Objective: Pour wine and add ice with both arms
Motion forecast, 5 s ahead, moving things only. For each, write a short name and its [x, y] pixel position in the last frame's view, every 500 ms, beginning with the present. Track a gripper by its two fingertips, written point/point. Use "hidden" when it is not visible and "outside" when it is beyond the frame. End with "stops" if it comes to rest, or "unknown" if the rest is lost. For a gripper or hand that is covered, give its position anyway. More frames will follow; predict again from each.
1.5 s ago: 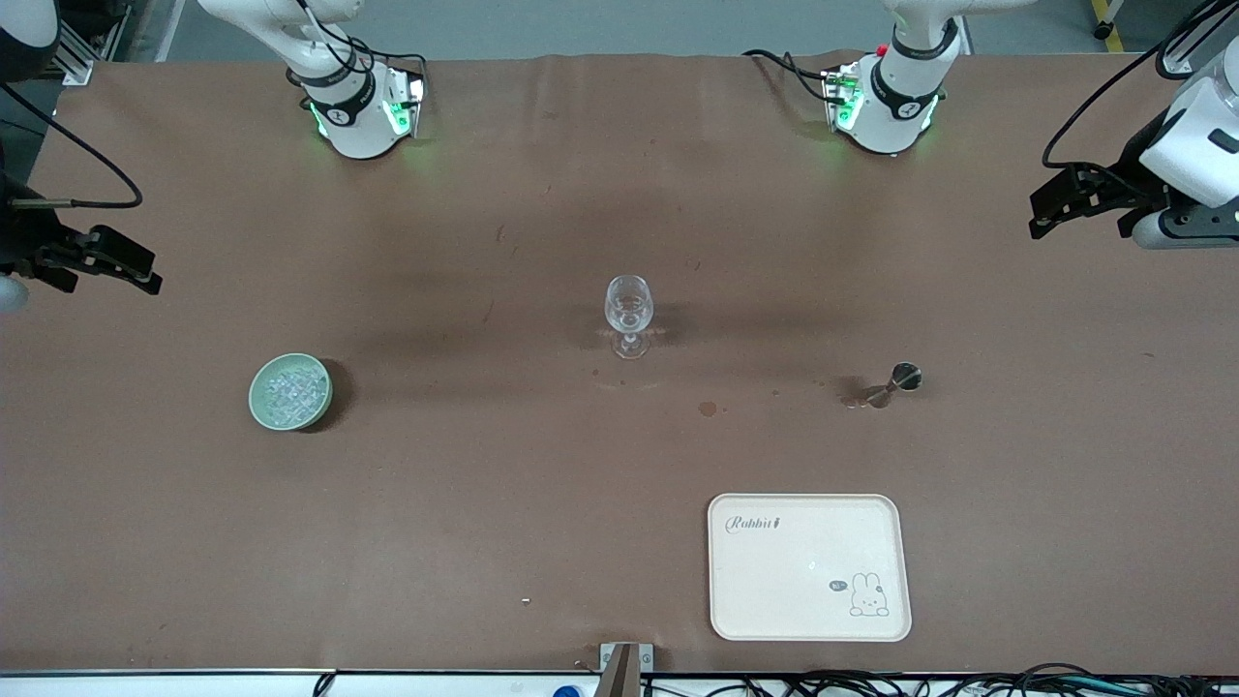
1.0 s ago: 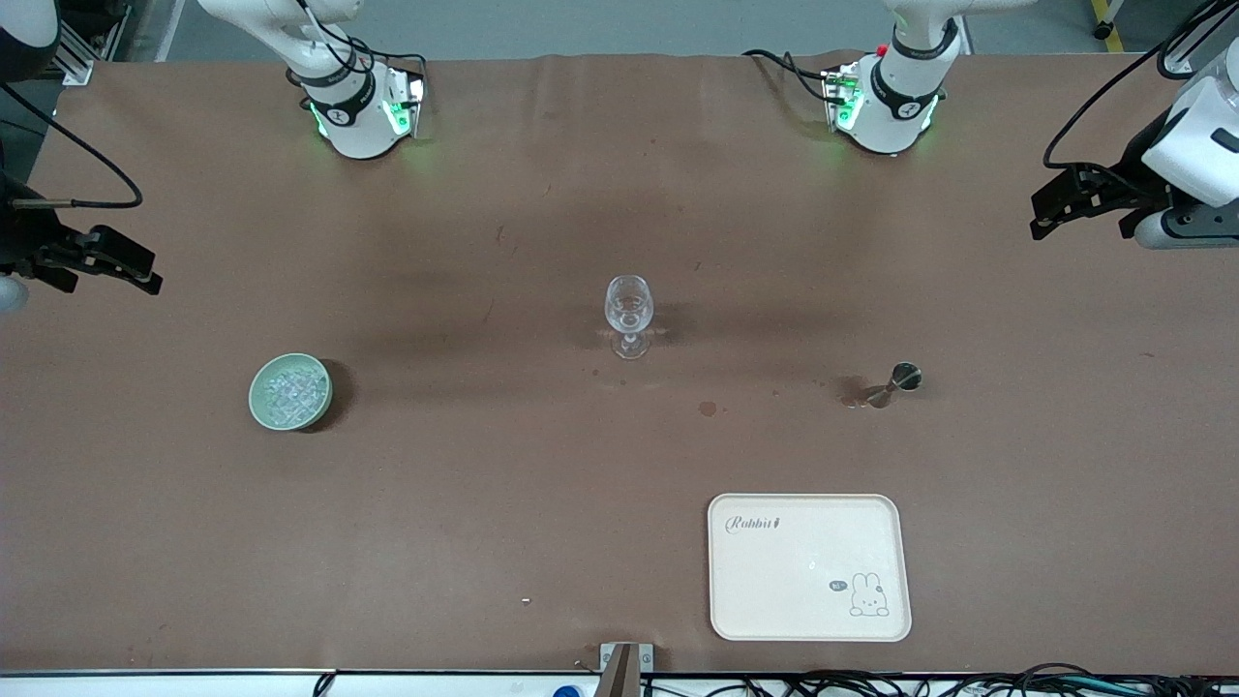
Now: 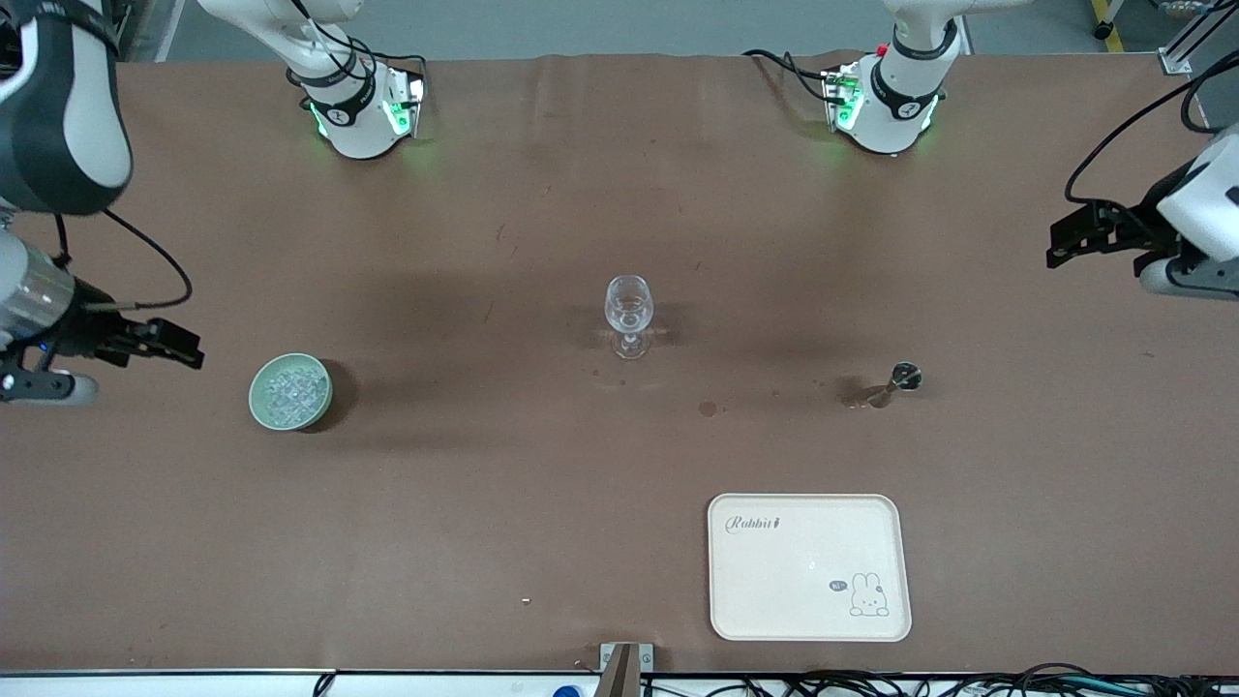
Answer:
clear ice cube: [304, 387] [304, 387] [304, 387] [304, 387] [304, 387] [304, 387] [304, 387] [304, 387] [301, 385] [258, 379] [197, 358]
robot's left gripper: [1048, 264]/[1127, 273] [1041, 317]/[1100, 343] [1039, 349]/[1074, 385] [1030, 350]/[1052, 393] [1001, 357]/[1013, 405] [957, 361]/[962, 413] [933, 356]/[935, 407] [926, 357]/[928, 408] [908, 362]/[911, 411] [890, 369]/[892, 410] [886, 376]/[887, 406]
robot's right gripper: [131, 362]/[199, 364] [172, 394]/[233, 397] [206, 410]/[261, 414] [230, 405]/[282, 409] [251, 400]/[299, 403] [261, 392]/[304, 395] [270, 388]/[308, 390] [285, 389]/[301, 390] [284, 388]/[296, 388] [241, 382]/[255, 382] [178, 359]/[194, 361]

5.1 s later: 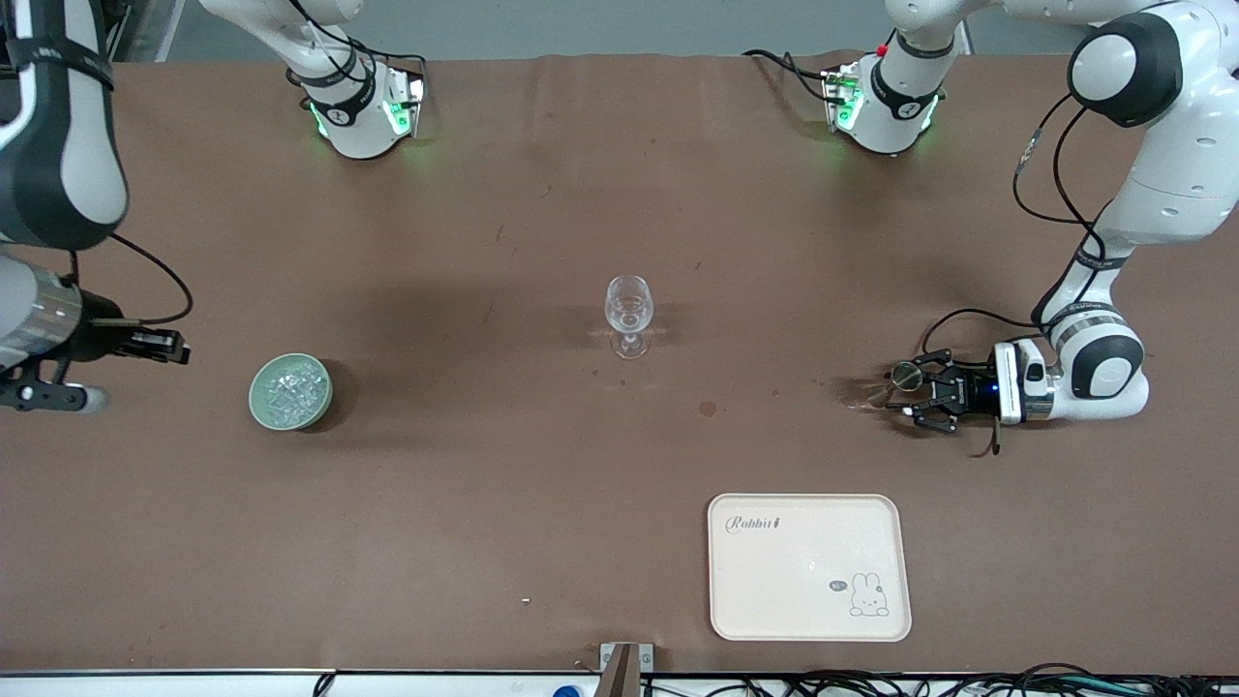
steel jigger: [896, 385] [894, 389] [891, 392] [881, 385] [857, 367] [808, 337] [753, 326] [716, 310] [697, 303] [681, 300] [670, 292]
clear ice cube: [186, 354] [182, 349] [178, 344] [172, 338] [162, 325] [148, 298] [143, 281] stops
robot's left gripper: [885, 377]/[887, 405] [883, 385]/[884, 397] [881, 386]/[881, 397] [876, 387]/[875, 399] [844, 364]/[842, 377] [799, 335]/[796, 347] [746, 327]/[744, 340] [708, 310]/[706, 322] [693, 306]/[691, 318] [679, 302]/[678, 314] [668, 298]/[667, 310]
robot's right gripper: [167, 354]/[183, 356] [133, 345]/[150, 346] [154, 345]/[172, 346] [155, 344]/[173, 344] [143, 329]/[161, 329] [127, 302]/[146, 302] [123, 284]/[142, 285] stops

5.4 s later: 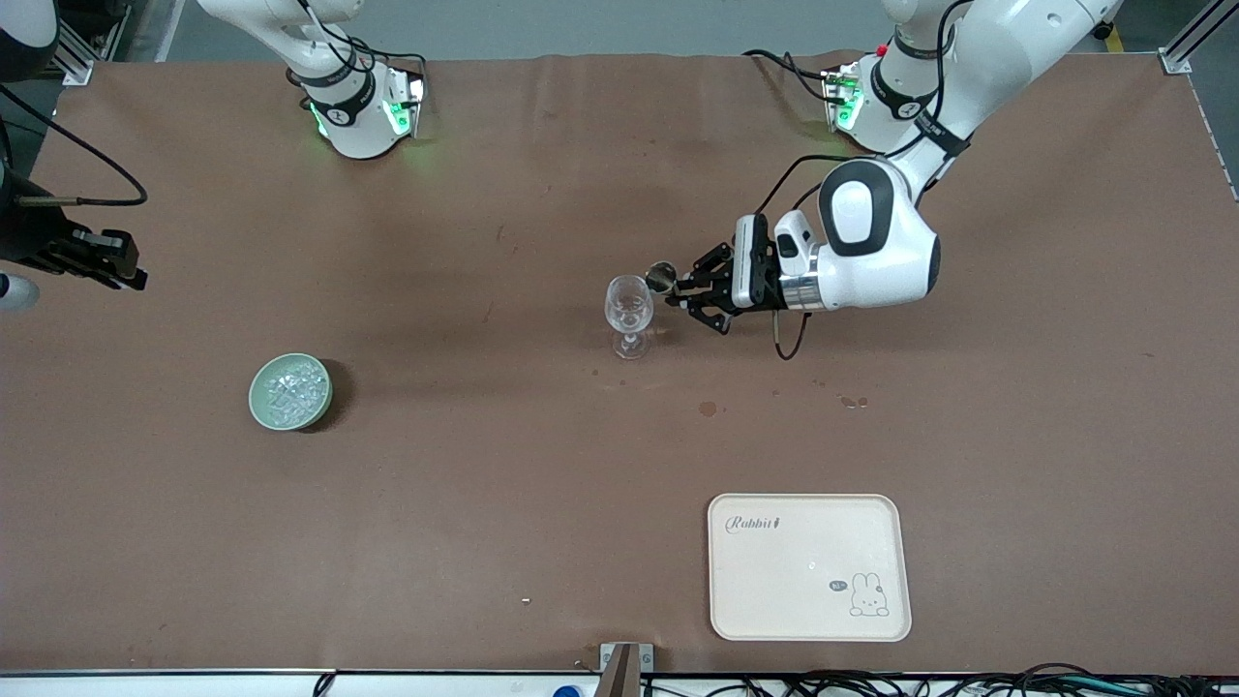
steel jigger: [666, 285] [659, 280] [653, 275] [654, 277] [654, 277] [657, 277] [658, 277] [663, 285] [679, 300] [724, 338] [793, 401]
clear ice cube: [143, 279] [142, 281] [141, 283] [141, 288] [143, 288] [144, 290] [145, 290] [160, 289] [207, 288] [323, 282] [490, 269]
robot's left gripper: [668, 288]/[667, 299] [664, 281]/[663, 293] [657, 278]/[656, 290] [663, 279]/[663, 291] [663, 279]/[662, 291] [662, 276]/[662, 288] [666, 277]/[666, 289] [678, 289]/[678, 301] [668, 290]/[668, 302] [733, 348]/[734, 361] [795, 418]/[798, 432]
robot's right gripper: [123, 282]/[142, 282] [123, 283]/[141, 283] [121, 286]/[140, 286] [122, 291]/[140, 291] [122, 293]/[141, 293] [124, 293]/[142, 293] [124, 293]/[143, 294] [131, 293]/[150, 293] [178, 292]/[197, 291] [303, 296]/[322, 293] [499, 284]/[515, 283]

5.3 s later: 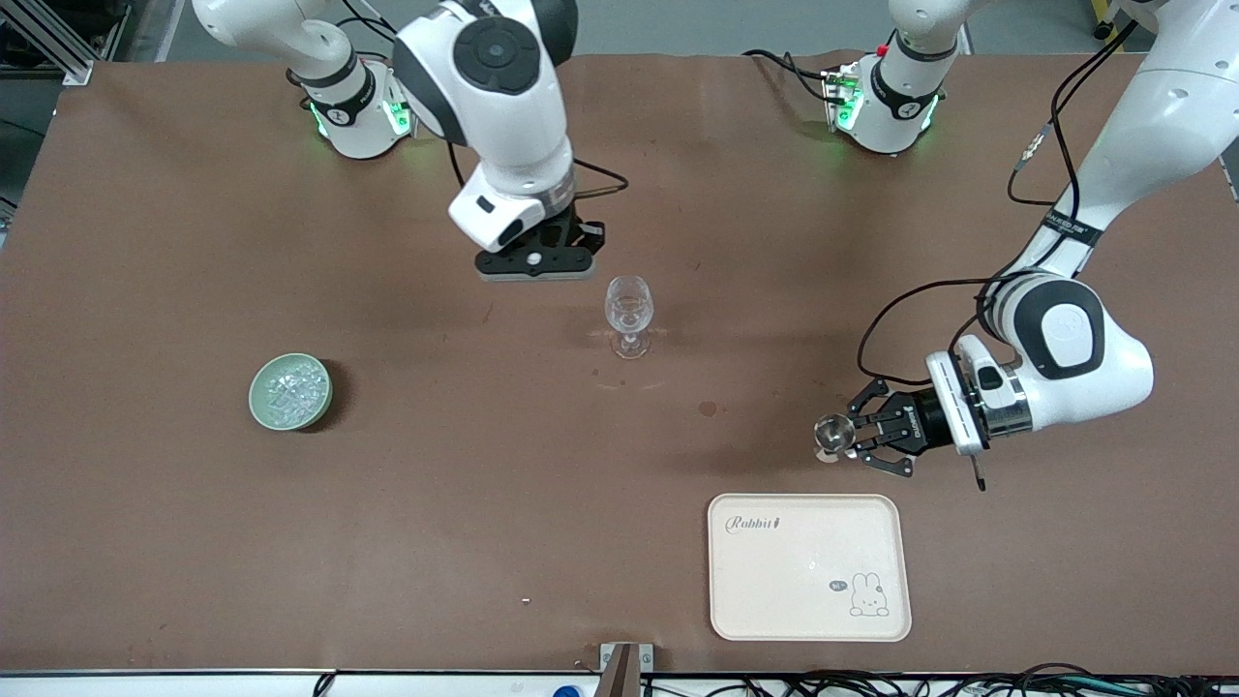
steel jigger: [832, 438] [857, 469] [875, 498] [868, 517] stops
clear ice cube: [587, 261] [623, 269] [652, 277] [650, 286] [646, 293] [644, 297] [639, 304] [632, 313] stops
robot's left gripper: [821, 437]/[825, 451] [850, 468]/[854, 482] [862, 500]/[867, 513] [855, 517]/[860, 530] [861, 525]/[866, 538] [856, 527]/[861, 539] [853, 525]/[858, 537] [858, 518]/[870, 543] [886, 495]/[910, 546] [972, 458]/[993, 510] [1041, 445]/[1070, 495]
robot's right gripper: [552, 272]/[568, 271] [609, 278]/[624, 278] [625, 285]/[640, 285] [620, 296]/[635, 295] [617, 299]/[634, 299] [596, 300]/[649, 299] [591, 300]/[650, 300] [542, 323]/[606, 326] [420, 331]/[487, 342] [231, 322]/[304, 331] [73, 286]/[152, 295]

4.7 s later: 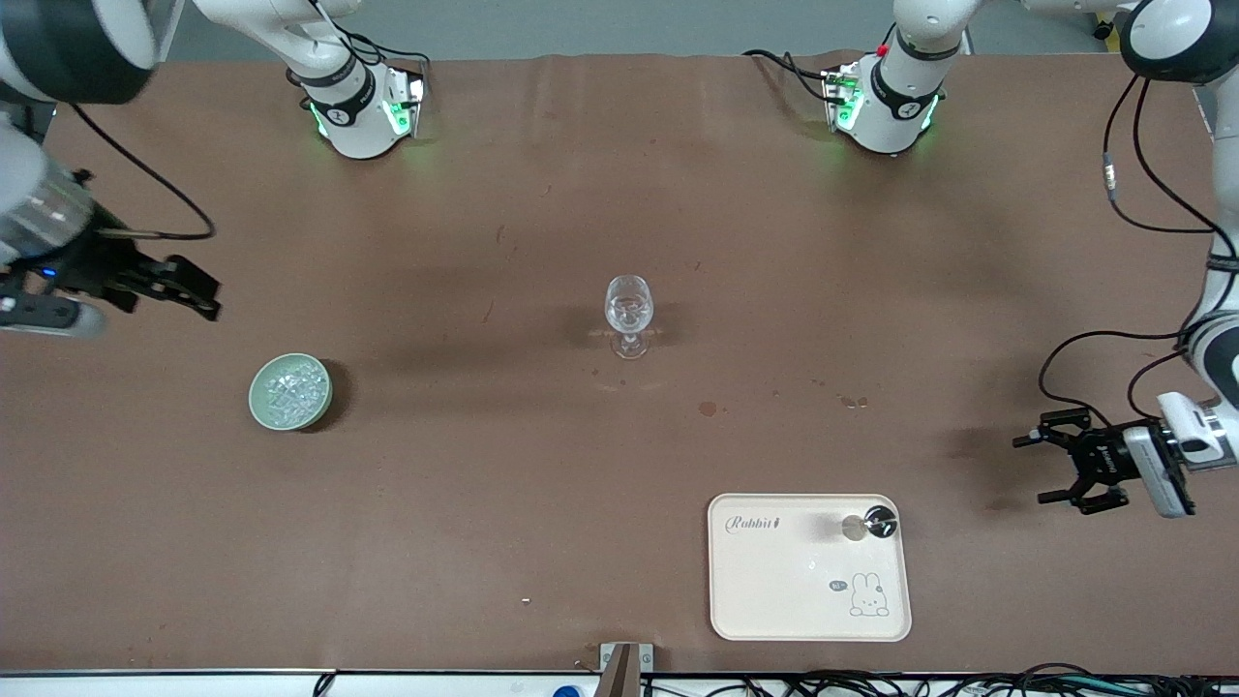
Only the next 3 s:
robot's left gripper: [1014, 447]/[1038, 498] [1066, 436]/[1101, 481] [1053, 417]/[1107, 443] [1003, 386]/[1063, 390] [1006, 359]/[1075, 357] [1070, 300]/[1151, 291] [1042, 216]/[1124, 209]
robot's right gripper: [139, 307]/[215, 314] [31, 259]/[115, 269] [42, 251]/[126, 257] [53, 254]/[138, 256] stops

